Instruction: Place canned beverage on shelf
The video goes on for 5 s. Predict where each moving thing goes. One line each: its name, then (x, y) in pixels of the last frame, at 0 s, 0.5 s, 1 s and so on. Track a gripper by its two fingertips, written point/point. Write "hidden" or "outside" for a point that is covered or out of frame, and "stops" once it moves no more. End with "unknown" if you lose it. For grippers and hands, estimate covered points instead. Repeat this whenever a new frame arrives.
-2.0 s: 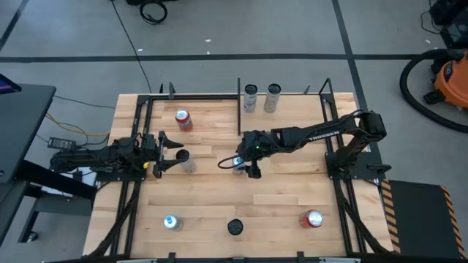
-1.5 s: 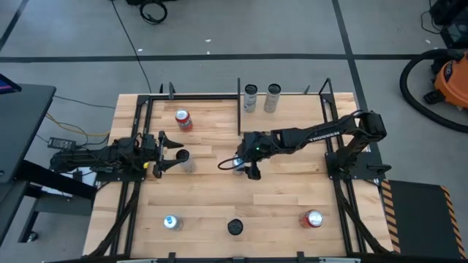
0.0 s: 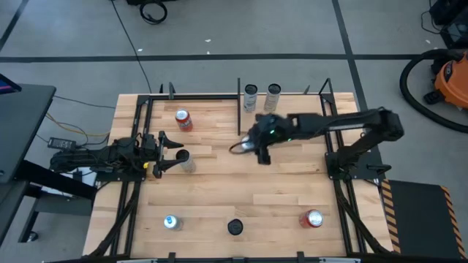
blue and silver can: (249, 144) (274, 117) (291, 101) stops
robot's right gripper: (246, 150)/(246, 138) (275, 112)/(279, 100) (291, 102)/(297, 93) (293, 101)/(299, 94) (289, 100)/(295, 93) (287, 100)/(295, 92) (287, 100)/(295, 90) (283, 106)/(288, 92) (283, 134)/(277, 119) (279, 164)/(267, 147) (285, 186)/(279, 170)

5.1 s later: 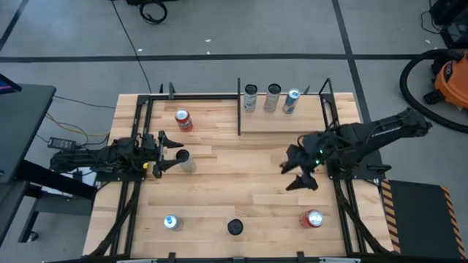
red soda can: (311, 219) (311, 219) (311, 219) (311, 219) (310, 221) (307, 222) (302, 216) (297, 211) (295, 212) (295, 211) (292, 202)
robot's right gripper: (288, 191)/(283, 175) (299, 211)/(296, 194) (313, 220)/(314, 204) (318, 224)/(319, 207) (317, 230)/(320, 213) (312, 231)/(316, 215) (303, 225)/(307, 208) (301, 221)/(304, 204) (297, 220)/(301, 201) (293, 220)/(298, 204) (289, 211)/(294, 196)

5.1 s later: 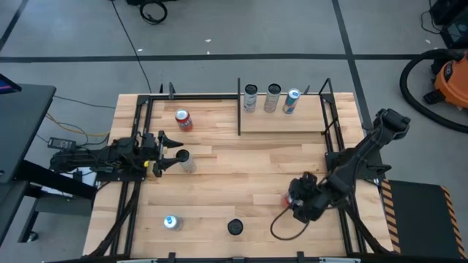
red soda can: (292, 200) (290, 167) (297, 137) (305, 108) (306, 106) (306, 104) (307, 102) (308, 104) stops
robot's right gripper: (289, 207)/(294, 192) (287, 170)/(293, 157) (300, 134)/(308, 122) (300, 114)/(311, 105) (301, 108)/(313, 101) (299, 104)/(311, 98) (301, 100)/(314, 99) (301, 106)/(315, 105) (301, 107)/(317, 105) (301, 103)/(318, 101) (302, 101)/(319, 99)

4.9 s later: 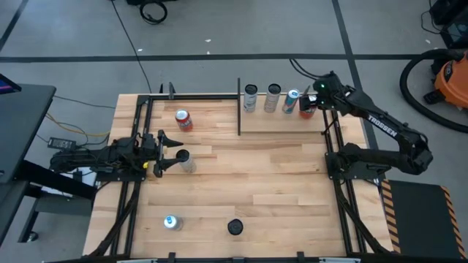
robot's right gripper: (301, 101)/(318, 99) (310, 103)/(327, 102) (304, 106)/(320, 105) (305, 107)/(321, 106) (309, 107)/(325, 105) (309, 114)/(325, 111) (305, 115)/(321, 111) (308, 112)/(318, 110) (312, 107)/(320, 107) (309, 109)/(316, 108) (303, 112)/(310, 110)

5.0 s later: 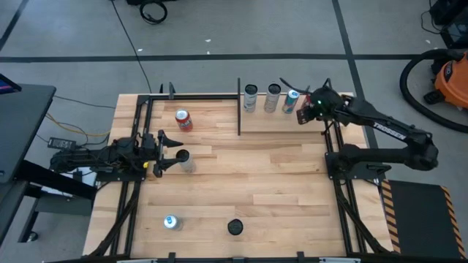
robot's left gripper: (184, 145)/(183, 159) (183, 144)/(183, 158) (183, 141)/(183, 154) (186, 141)/(187, 154) (187, 141)/(186, 154) (197, 143)/(195, 157) (217, 156)/(214, 172) (228, 168)/(225, 184) (230, 168)/(227, 185) (232, 168)/(228, 185) (231, 179)/(226, 196)

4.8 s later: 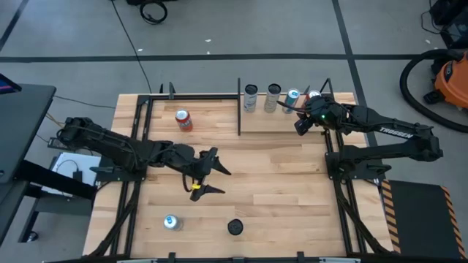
silver can with black top: (235, 226) (235, 226) (235, 226) (235, 226) (235, 226) (235, 226) (235, 226) (235, 226) (234, 221) (233, 218) (231, 218)
robot's left gripper: (231, 175)/(225, 193) (232, 181)/(226, 199) (234, 195)/(229, 213) (233, 203)/(229, 222) (240, 217)/(237, 237) (240, 217)/(238, 236) (238, 218)/(236, 237) (237, 214)/(235, 233) (233, 205)/(232, 223) (229, 195)/(229, 213) (234, 195)/(233, 213)
robot's right gripper: (297, 114)/(304, 109) (297, 113)/(303, 108) (297, 113)/(303, 108) (297, 114)/(303, 109) (296, 115)/(302, 110) (296, 116)/(302, 110) (296, 116)/(302, 110) (296, 116)/(302, 110) (294, 119)/(300, 114) (291, 120)/(297, 115) (291, 121)/(296, 116)

